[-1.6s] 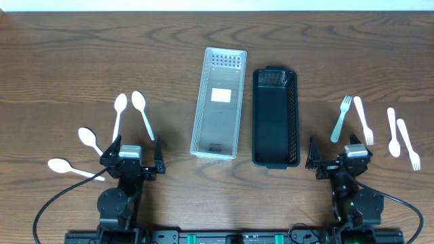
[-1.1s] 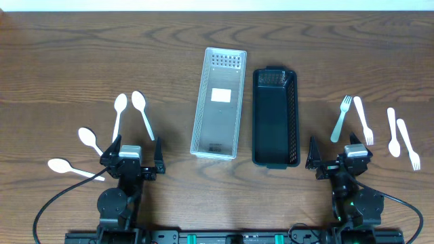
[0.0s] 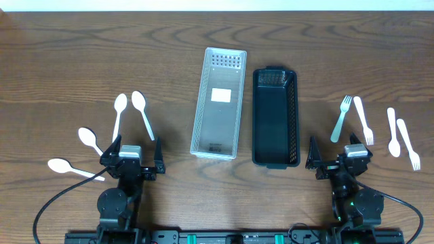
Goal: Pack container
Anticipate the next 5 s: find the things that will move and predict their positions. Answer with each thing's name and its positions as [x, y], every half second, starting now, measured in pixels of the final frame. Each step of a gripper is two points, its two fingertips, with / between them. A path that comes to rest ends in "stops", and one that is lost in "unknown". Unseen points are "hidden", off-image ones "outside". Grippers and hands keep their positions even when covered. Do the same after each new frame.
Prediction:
robot's left gripper: [121, 136]/[157, 139] [121, 137]/[157, 139] [121, 136]/[157, 139] [122, 141]/[157, 141] [113, 113]/[151, 111] [125, 115]/[156, 112] [146, 121]/[154, 120] [168, 121]/[169, 121] [173, 123]/[173, 123] [174, 126]/[174, 126] [177, 131]/[177, 131]
robot's right gripper: [312, 137]/[349, 134] [312, 137]/[349, 134] [312, 137]/[349, 134] [312, 137]/[348, 135] [316, 128]/[352, 129] [321, 120]/[342, 122] [316, 128]/[326, 129] [311, 129]/[315, 129] [301, 128]/[306, 129] [296, 128]/[300, 129] [294, 128]/[299, 128]

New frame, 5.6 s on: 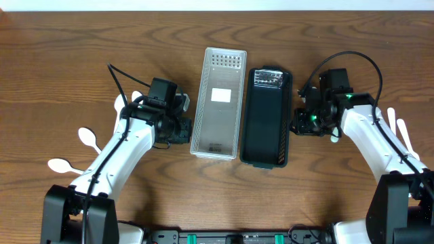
clear plastic basket: [219, 103] [216, 103] [214, 103] [212, 104] stops
dark green plastic basket: [267, 117] [260, 116] [255, 115] [255, 113] stops
robot's left gripper: [185, 135]/[185, 135] [185, 135]/[185, 135] [183, 139]/[184, 139] [184, 145]/[185, 145] [187, 146]/[188, 146] [171, 135]/[176, 135] [147, 119]/[180, 119] [132, 127]/[168, 127] stops
robot's right gripper: [289, 127]/[295, 127] [280, 127]/[286, 126] [279, 125]/[285, 125] [278, 124]/[285, 123] [278, 124]/[286, 123] [283, 125]/[293, 125] [326, 96]/[357, 104] [336, 101]/[368, 114] [327, 108]/[356, 119] [324, 113]/[349, 122] [331, 116]/[342, 120]

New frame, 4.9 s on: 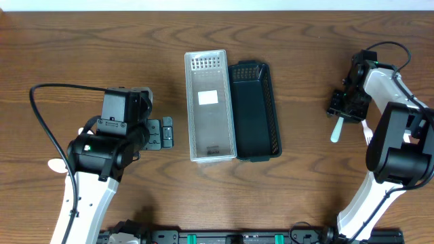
mint green plastic fork: [341, 119] [338, 118] [316, 106] [280, 88] [258, 106] [253, 111] stops
robot's right gripper: [330, 116]/[343, 120] [335, 117]/[338, 118] [331, 114]/[334, 115] [278, 79]/[280, 79] [251, 108]/[256, 107] [260, 86]/[275, 86] [359, 87]/[397, 95] [358, 129]/[392, 135] [353, 130]/[384, 134] [350, 134]/[378, 137] [357, 134]/[370, 136]

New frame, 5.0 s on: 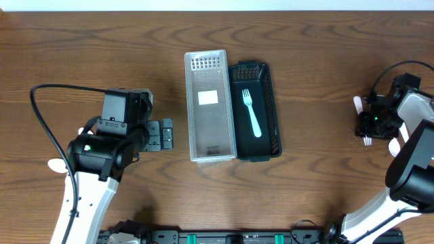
white plastic fork: [363, 121] [361, 120] [352, 104] [314, 94] [263, 100] [246, 105] [239, 109] stops
robot's right gripper: [357, 134]/[370, 136] [358, 133]/[365, 134] [349, 124]/[355, 125] [295, 83]/[302, 83] [252, 109]/[258, 109] [245, 114]/[259, 114] [310, 67]/[342, 72] [394, 95]/[432, 109] [379, 123]/[412, 136] [368, 131]/[399, 143] [369, 131]/[394, 141]

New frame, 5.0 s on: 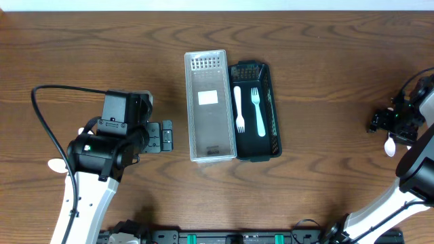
white plastic spoon: [390, 132] [386, 131] [386, 129] [385, 128] [337, 106] [283, 91] [251, 117] [248, 128] stops
robot's right gripper: [369, 131]/[394, 141] [376, 133]/[386, 137] [378, 133]/[383, 135] [379, 132]/[381, 133] [349, 100]/[352, 100] [271, 97]/[273, 97] [247, 122]/[253, 121] [245, 106]/[255, 105] [299, 93]/[310, 94] [295, 125]/[305, 126] [280, 131]/[290, 131]

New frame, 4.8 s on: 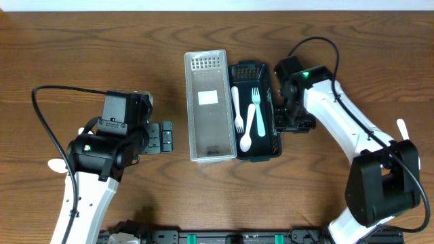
robot's right gripper: [281, 131]/[292, 131] [279, 132]/[289, 132] [286, 125]/[297, 126] [378, 97]/[404, 114] [399, 134]/[429, 163] [372, 141]/[401, 167] [401, 137]/outside [392, 153]/[428, 161] [392, 157]/[426, 167] [394, 151]/[428, 160] [390, 150]/[419, 159]

